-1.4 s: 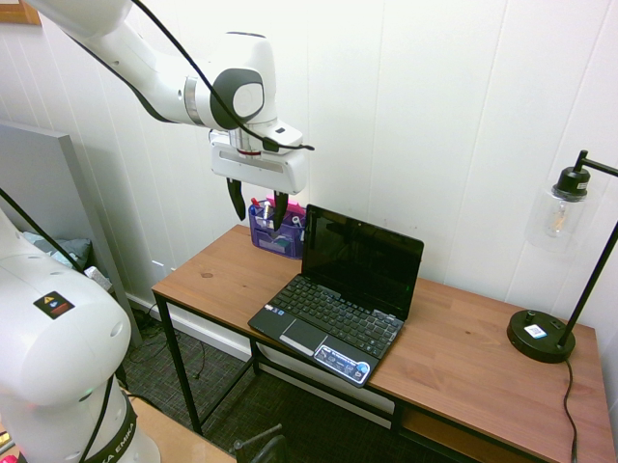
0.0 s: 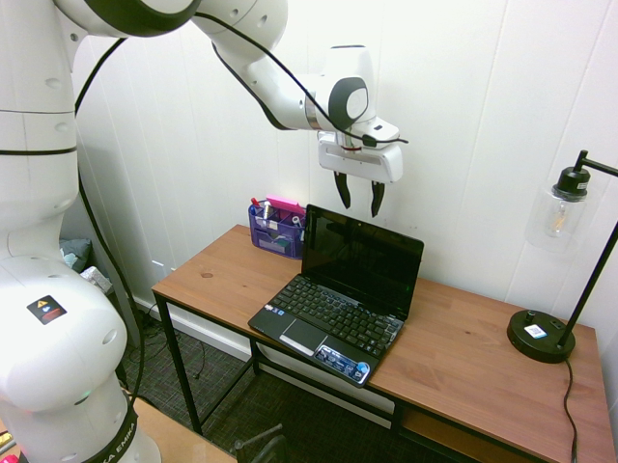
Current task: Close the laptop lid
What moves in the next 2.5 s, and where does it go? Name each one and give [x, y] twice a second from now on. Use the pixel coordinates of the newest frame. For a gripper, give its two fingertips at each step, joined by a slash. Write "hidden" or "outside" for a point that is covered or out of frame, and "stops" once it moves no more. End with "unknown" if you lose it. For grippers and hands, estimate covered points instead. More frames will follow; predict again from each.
black laptop: [340, 293] [340, 294] [339, 294] [337, 295] [331, 310] [328, 322]
robot gripper: [348, 208]/[374, 217] [350, 222]/[368, 228] [352, 235]/[362, 239] [350, 247]/[355, 249] [334, 270]/[339, 272] [321, 295]/[324, 297]

